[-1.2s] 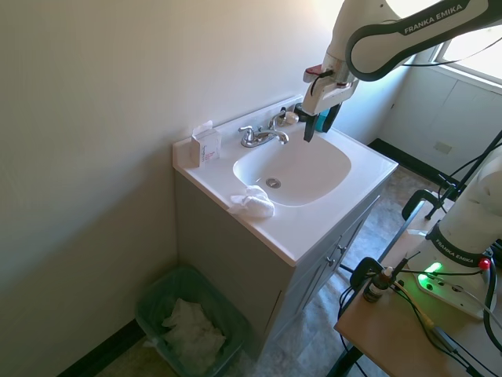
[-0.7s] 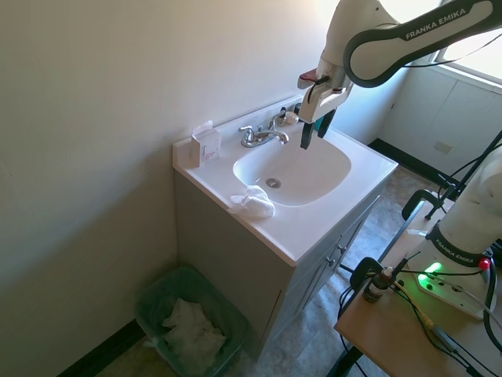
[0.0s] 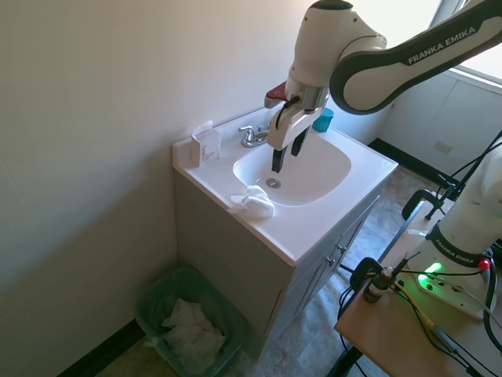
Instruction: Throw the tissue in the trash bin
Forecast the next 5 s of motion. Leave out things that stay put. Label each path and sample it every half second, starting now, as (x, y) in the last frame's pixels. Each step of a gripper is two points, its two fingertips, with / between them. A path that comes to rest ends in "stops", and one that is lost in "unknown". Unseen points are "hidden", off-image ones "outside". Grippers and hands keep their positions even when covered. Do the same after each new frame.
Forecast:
crumpled white tissue: (253, 203) (253, 203) (253, 203) (253, 204) (254, 204) (253, 199) (240, 194) (207, 221) (198, 245) (195, 268) (200, 311)
robot gripper with black fingers: (276, 172)/(295, 156) (255, 199)/(273, 180) (249, 209)/(266, 191) (248, 215)/(263, 198) (252, 210)/(260, 200) (254, 201)/(259, 195) (242, 193)/(246, 189) (209, 221)/(213, 217) (198, 238)/(204, 232) (195, 251)/(203, 242) (189, 257)/(201, 242)

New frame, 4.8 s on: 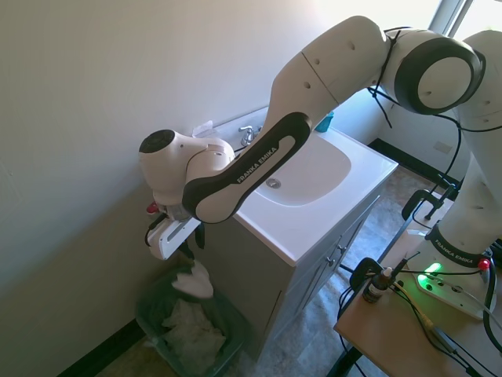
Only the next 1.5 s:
crumpled white tissue: (194, 282) (209, 349) stops
robot gripper with black fingers: (192, 258)/(202, 249) (185, 252)/(202, 229) (199, 212)/(224, 189) (250, 162)/(275, 147)

